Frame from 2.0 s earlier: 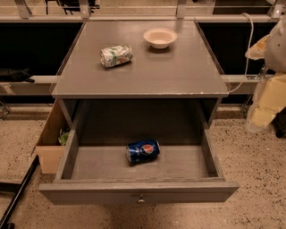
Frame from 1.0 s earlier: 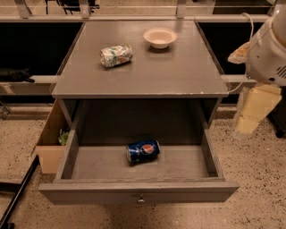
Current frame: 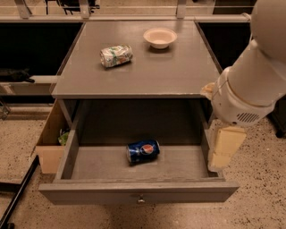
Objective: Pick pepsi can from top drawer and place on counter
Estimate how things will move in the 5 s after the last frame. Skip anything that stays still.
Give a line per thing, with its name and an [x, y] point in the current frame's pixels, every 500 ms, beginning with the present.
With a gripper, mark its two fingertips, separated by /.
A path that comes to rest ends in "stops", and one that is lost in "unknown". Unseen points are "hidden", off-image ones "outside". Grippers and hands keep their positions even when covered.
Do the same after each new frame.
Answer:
robot gripper with yellow fingers: [215, 170]/[202, 92] [213, 171]/[197, 92] [198, 167]/[183, 97] [191, 166]/[178, 100] [185, 165]/[172, 101] [187, 163]/[176, 98] [194, 155]/[186, 89] [191, 153]/[184, 88] [190, 156]/[182, 90] [172, 168]/[162, 106] [160, 181]/[149, 119]

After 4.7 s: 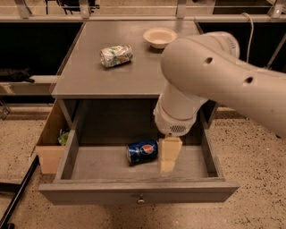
robot gripper with yellow fingers: [165, 174]/[154, 113] [157, 184]/[147, 123] [154, 182]/[144, 123] [152, 174]/[144, 119] [151, 169]/[143, 119] [149, 167]/[141, 120] [147, 165]/[140, 122] [148, 174]/[142, 131] [147, 173]/[141, 131] [146, 172]/[140, 133] [145, 172]/[140, 135]

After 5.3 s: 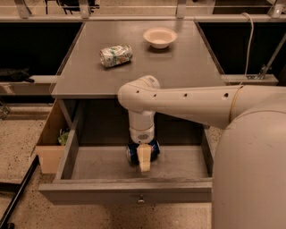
blue pepsi can: [143, 151] [143, 155] [143, 156] [143, 156] [144, 155] [157, 148] [172, 138] [170, 137] [173, 135] [176, 127] [173, 124]
robot gripper with yellow fingers: [145, 173]/[140, 137] [145, 169]/[142, 144] [144, 166]/[142, 147] [144, 164]/[142, 148] [145, 163]/[143, 147] [158, 157]/[157, 140] [174, 149]/[172, 131] [172, 148]/[170, 130] [175, 148]/[172, 128] [177, 142]/[175, 120] [174, 139]/[172, 117]

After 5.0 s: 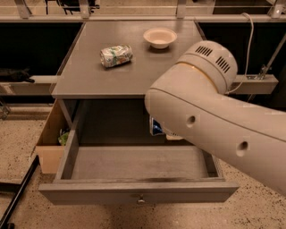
blue pepsi can: [173, 124] [179, 118] [191, 107] [188, 106] [184, 105] [174, 95] [170, 92] [170, 74] [168, 64] [166, 57] [164, 50]
robot gripper with yellow fingers: [174, 139]/[172, 117] [180, 133]/[178, 111] [193, 123]/[191, 101] [190, 121]/[188, 99] [186, 120]/[184, 98] [176, 109]/[173, 89] [173, 105]/[169, 85] [172, 87]/[169, 68] [171, 76]/[167, 57] [168, 68]/[164, 50] [166, 60]/[162, 43]

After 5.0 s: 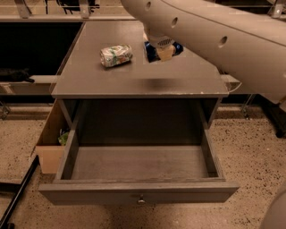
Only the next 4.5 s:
blue pepsi can: [164, 50] [164, 50] [166, 51] [165, 53] [162, 55] [157, 58] [165, 52] [160, 60] [157, 63] [157, 63]
robot gripper with yellow fingers: [166, 60]/[162, 43] [166, 61]/[163, 44] [168, 62]/[165, 44] [167, 63]/[164, 46] [164, 66]/[161, 49] [160, 69]/[157, 52] [168, 63]/[165, 46] [163, 70]/[159, 54] [161, 73]/[157, 56] [160, 73]/[157, 56]

